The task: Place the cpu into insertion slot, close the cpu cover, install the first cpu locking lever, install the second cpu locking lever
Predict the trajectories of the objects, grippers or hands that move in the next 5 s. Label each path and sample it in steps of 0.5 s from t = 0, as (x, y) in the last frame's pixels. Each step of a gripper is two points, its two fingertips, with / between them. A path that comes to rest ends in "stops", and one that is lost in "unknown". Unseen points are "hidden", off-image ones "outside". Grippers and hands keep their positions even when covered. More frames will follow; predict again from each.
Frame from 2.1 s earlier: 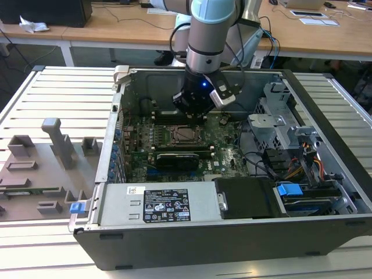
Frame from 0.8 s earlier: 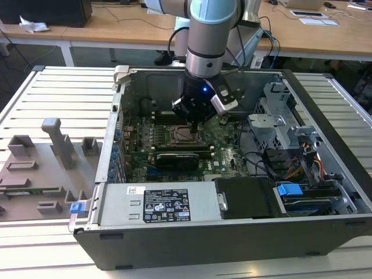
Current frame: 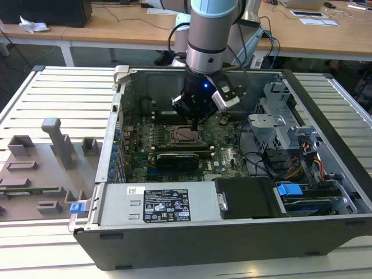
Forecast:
gripper: (194, 130)/(194, 130) (194, 127)/(194, 127) (194, 125)/(194, 125) (195, 121)/(195, 121) (196, 116)/(195, 116) (196, 116)/(195, 116) (196, 116)/(195, 116) (196, 116)/(195, 116) (196, 122)/(196, 122) (197, 129)/(196, 129) (196, 133)/(196, 133)

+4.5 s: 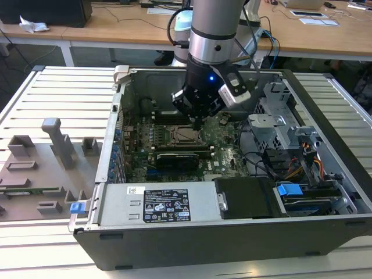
gripper: (197, 129)/(196, 129) (196, 133)/(196, 133) (195, 137)/(195, 137) (189, 135)/(189, 135) (184, 137)/(183, 137) (179, 142)/(179, 142) (176, 144)/(175, 144) (172, 143)/(172, 143) (169, 141)/(169, 141) (168, 140)/(168, 140) (168, 129)/(168, 129)

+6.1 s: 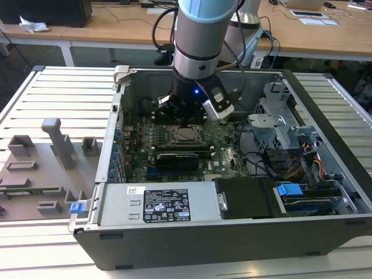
gripper: (184, 126)/(183, 126) (184, 133)/(184, 133) (183, 139)/(183, 139) (182, 142)/(181, 142) (181, 145)/(181, 145) (189, 147)/(189, 147) (199, 146)/(199, 146) (199, 141)/(199, 141) (195, 141)/(195, 141) (188, 142)/(187, 142) (181, 144)/(180, 144)

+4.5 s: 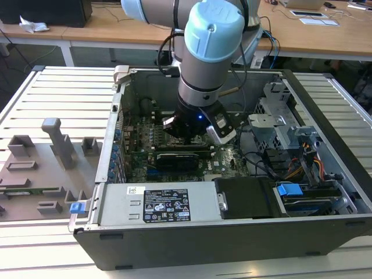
gripper: (188, 142)/(187, 142) (181, 144)/(180, 144) (176, 145)/(176, 145) (172, 146)/(172, 146) (170, 147)/(170, 147) stops

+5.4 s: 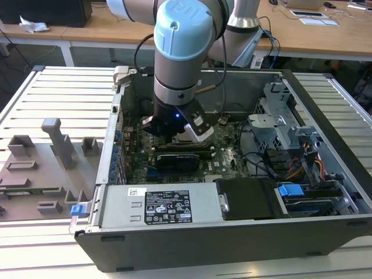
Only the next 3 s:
gripper: (169, 141)/(169, 141) (169, 140)/(169, 140) (172, 141)/(172, 141) (182, 139)/(182, 139) (189, 134)/(189, 134) (191, 128)/(191, 128) (192, 120)/(192, 120)

